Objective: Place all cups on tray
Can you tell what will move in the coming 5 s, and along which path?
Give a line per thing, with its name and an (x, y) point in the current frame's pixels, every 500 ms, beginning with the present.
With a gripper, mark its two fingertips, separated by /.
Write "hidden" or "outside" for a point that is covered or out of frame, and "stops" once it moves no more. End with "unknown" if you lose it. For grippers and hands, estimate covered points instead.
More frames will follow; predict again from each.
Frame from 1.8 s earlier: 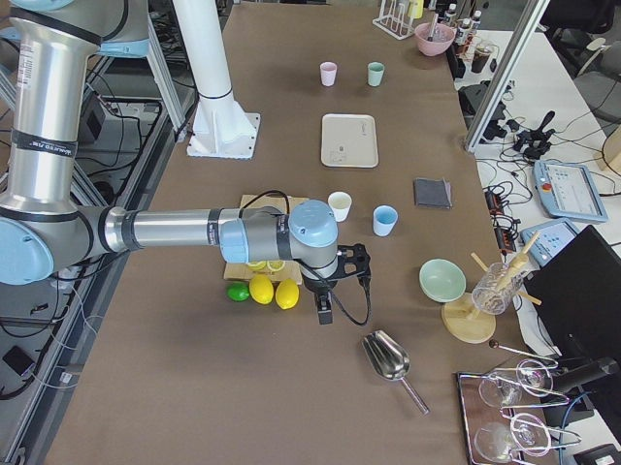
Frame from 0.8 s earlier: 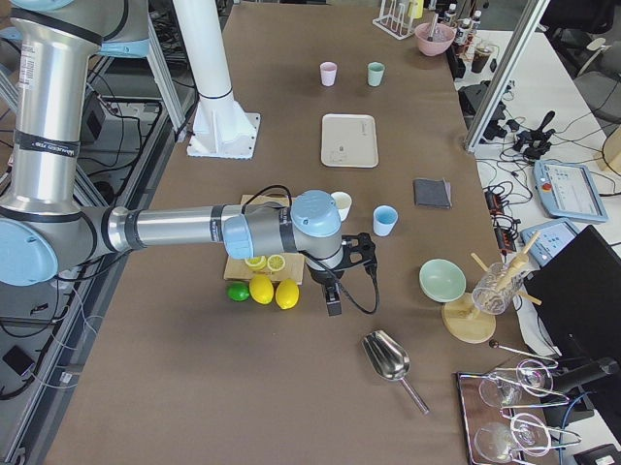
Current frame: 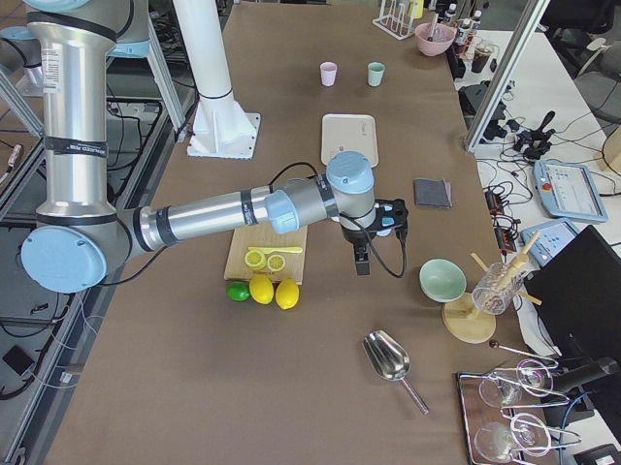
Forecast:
green cup: (376, 74) (376, 74) (376, 74) (376, 74) (374, 79) (372, 88) (370, 97) (367, 107) (364, 116) stops
robot's left gripper: outside (384, 19)/(381, 27) (383, 45)/(381, 53) (378, 59)/(376, 67) (376, 67)/(376, 68) (383, 67)/(383, 68) (369, 91)/(369, 91) (363, 106)/(363, 106) (365, 102)/(365, 106) (373, 84)/(372, 94) (377, 75)/(375, 84)
robot's right gripper: (363, 239)/(365, 270) (377, 205)/(375, 231) (379, 200)/(377, 224) (379, 200)/(377, 224) (380, 208)/(379, 232) (385, 215)/(383, 238) (385, 212)/(382, 235) (384, 212)/(381, 234) (383, 209)/(380, 231) (387, 214)/(384, 234) (384, 221)/(382, 231)

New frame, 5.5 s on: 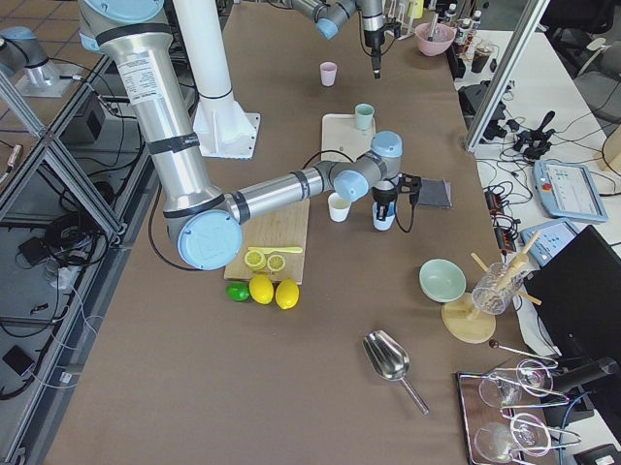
blue cup: (383, 216) (377, 189) (372, 162) (366, 141) (363, 143) (363, 143) hidden hidden hidden hidden (363, 143)
pink cup: (328, 74) (328, 74) (328, 74) (328, 74) (328, 74) (328, 74) (328, 74) (329, 74) (330, 75) (336, 85) (340, 96)
robot's left gripper: (378, 69)/(376, 78) (377, 48)/(374, 57) (365, 35)/(361, 44) (364, 33)/(360, 42) (363, 33)/(359, 42) (354, 35)/(351, 43) (338, 51)/(335, 59) (331, 62)/(329, 70) (331, 66)/(331, 67) (338, 73)/(338, 73) (339, 92)/(338, 92)
robot's right gripper: (382, 218)/(382, 219) (389, 187)/(389, 188) (377, 152)/(376, 152) (361, 141)/(361, 142) (363, 141)/(361, 145) (374, 128)/(366, 145) (380, 138)/(374, 158) (378, 150)/(374, 172) (371, 166)/(367, 188) (358, 187)/(354, 209) (350, 189)/(345, 210)

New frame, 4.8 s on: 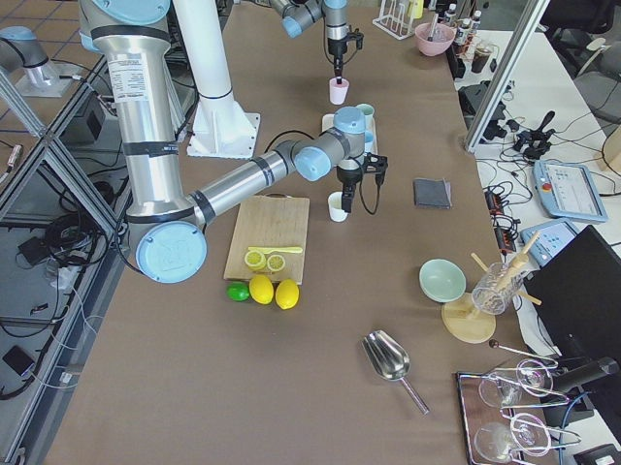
pink cup: (339, 91) (342, 103) (344, 111) (344, 112) (344, 114) hidden hidden hidden (343, 114) hidden hidden
cream cup: (340, 206) (340, 206) (340, 206) (340, 206) (340, 206) (342, 185) (345, 158) (341, 151) (337, 145) stops
robot's left gripper: (339, 83)/(339, 84) (340, 99)/(340, 100) (344, 104)/(344, 104) (347, 86)/(346, 94) (358, 63)/(357, 72) (368, 43)/(366, 53) (374, 18)/(369, 28) (370, 2)/(365, 10) outside/(358, 6) stops
robot's right gripper: (352, 189)/(348, 211) (348, 190)/(344, 211) (344, 193)/(341, 214) (339, 198)/(335, 217) (334, 205)/(331, 216) (335, 198)/(335, 199) (341, 159)/(340, 159) (334, 141)/(334, 142) (330, 142)/(330, 143) (333, 140)/(331, 146) (346, 131)/(339, 149)

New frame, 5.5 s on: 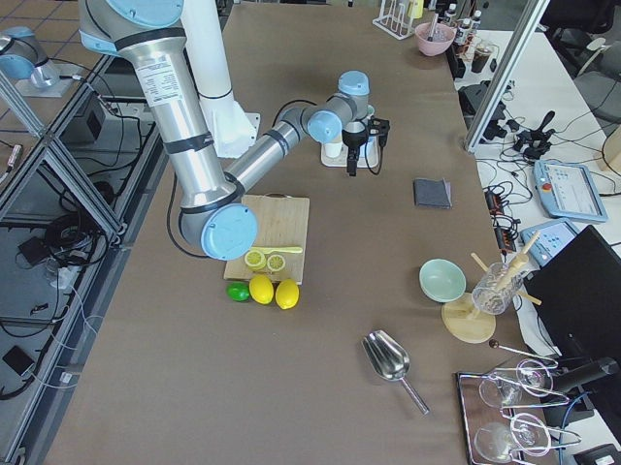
robot's left gripper: outside/(349, 6) outside outside stops
robot's right gripper: (356, 155)/(353, 174) (359, 202)/(360, 226) (343, 247)/(347, 277) (313, 290)/(312, 323) (308, 304)/(305, 337) (310, 302)/(308, 335) stops

